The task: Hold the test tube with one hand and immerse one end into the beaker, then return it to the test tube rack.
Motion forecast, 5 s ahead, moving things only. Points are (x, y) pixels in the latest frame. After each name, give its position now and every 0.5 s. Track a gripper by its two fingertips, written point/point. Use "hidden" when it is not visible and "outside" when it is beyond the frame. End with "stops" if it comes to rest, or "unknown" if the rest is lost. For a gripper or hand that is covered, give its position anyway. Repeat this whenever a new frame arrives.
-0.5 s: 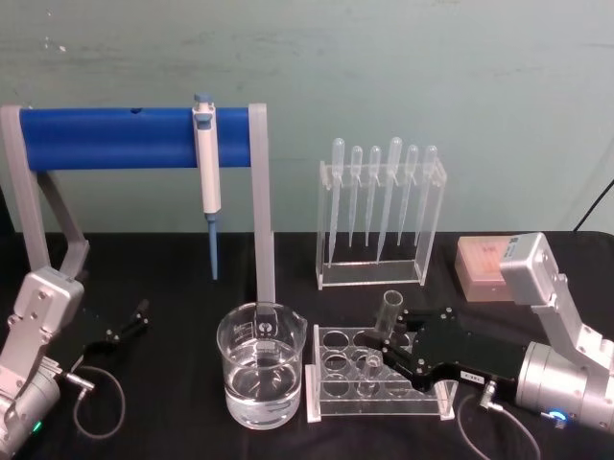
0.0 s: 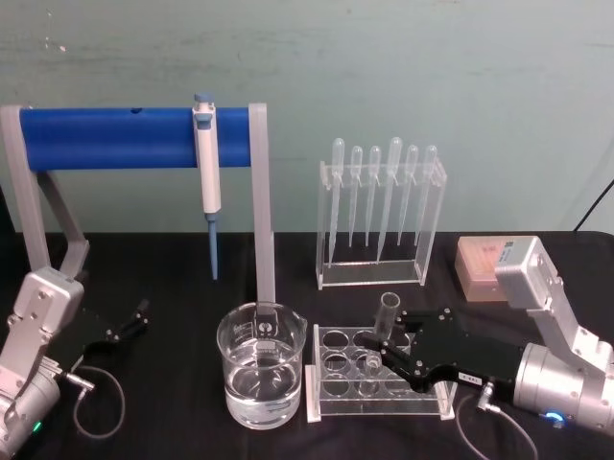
clear glass test tube: (379, 337) (378, 339) (376, 340) (374, 352) stops
robot's right gripper: (368, 339)/(376, 325) (366, 340)/(373, 326) (365, 341)/(373, 328) (358, 350)/(376, 318) (349, 361)/(380, 307) (334, 352)/(366, 289) (357, 313)/(402, 249) (444, 265)/(511, 223) (478, 290)/(539, 271) (439, 287)/(491, 267) (399, 287)/(447, 262)

